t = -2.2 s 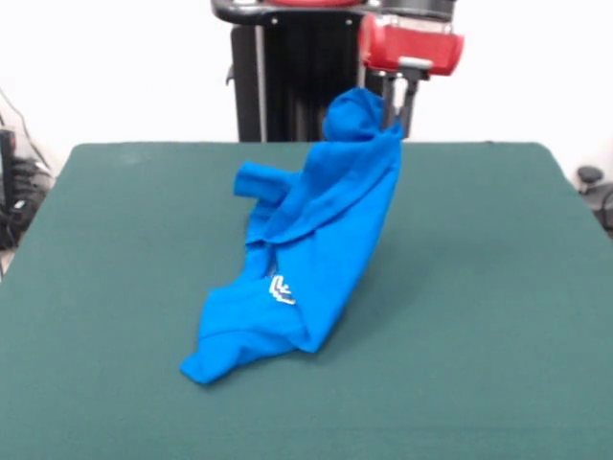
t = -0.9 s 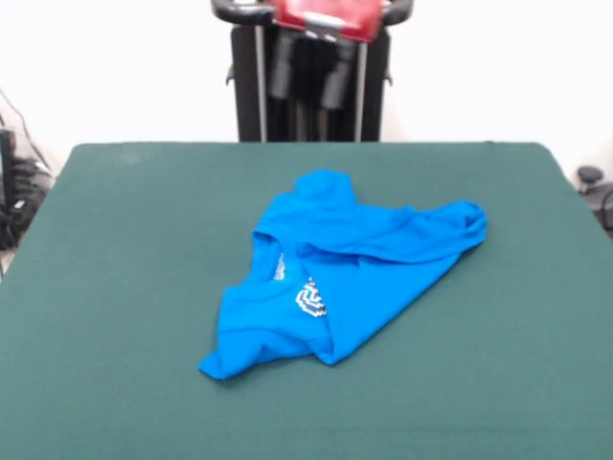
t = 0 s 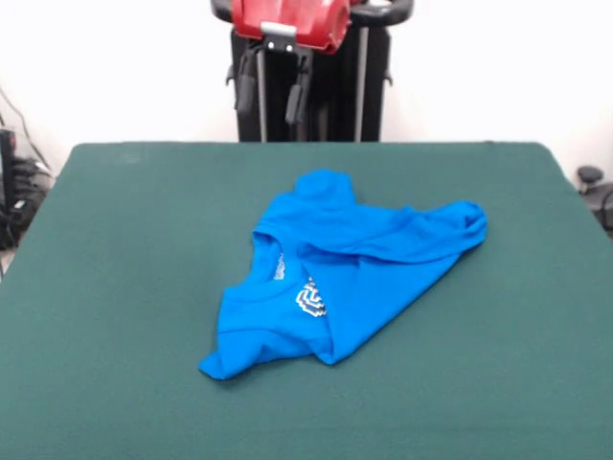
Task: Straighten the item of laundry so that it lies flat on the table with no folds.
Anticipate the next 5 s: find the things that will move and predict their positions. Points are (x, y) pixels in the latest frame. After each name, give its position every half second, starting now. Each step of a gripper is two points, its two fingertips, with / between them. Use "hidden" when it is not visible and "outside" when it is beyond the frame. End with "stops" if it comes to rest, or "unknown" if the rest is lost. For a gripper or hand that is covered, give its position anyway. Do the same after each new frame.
gripper: (285, 118)/(248, 111) (286, 138)/(253, 131) (262, 166)/(235, 157) (293, 185)/(265, 175) (333, 194)/(304, 184) (335, 204)/(307, 193) (263, 226)/(241, 213) (261, 237)/(241, 223) (292, 239)/(270, 226) (298, 244)/(276, 231) (291, 250)/(270, 236)

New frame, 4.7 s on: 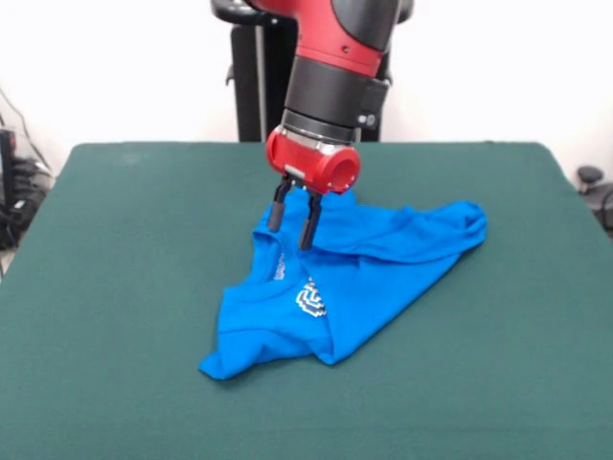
gripper: (295, 246)/(274, 233) (289, 253)/(269, 238) (294, 254)/(276, 240) (309, 251)/(291, 237) (319, 250)/(300, 237) (318, 251)/(300, 238) (317, 252)/(299, 239) (315, 251)/(299, 238) (321, 251)/(305, 238) (327, 253)/(311, 240) (330, 256)/(314, 243)

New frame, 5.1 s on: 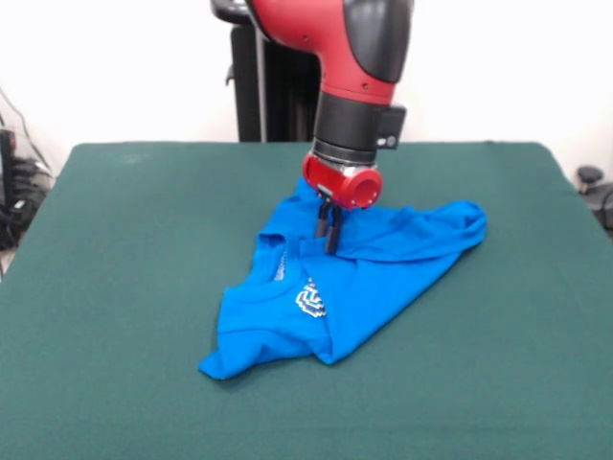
gripper: (327, 254)/(316, 245) (324, 249)/(324, 249) (326, 236)/(326, 236) (334, 230)/(316, 219) (326, 231)/(309, 219) (318, 231)/(302, 220) (320, 231)/(304, 220) (335, 232)/(321, 221) (342, 233)/(327, 222) (334, 235)/(320, 224) (328, 250)/(315, 239)

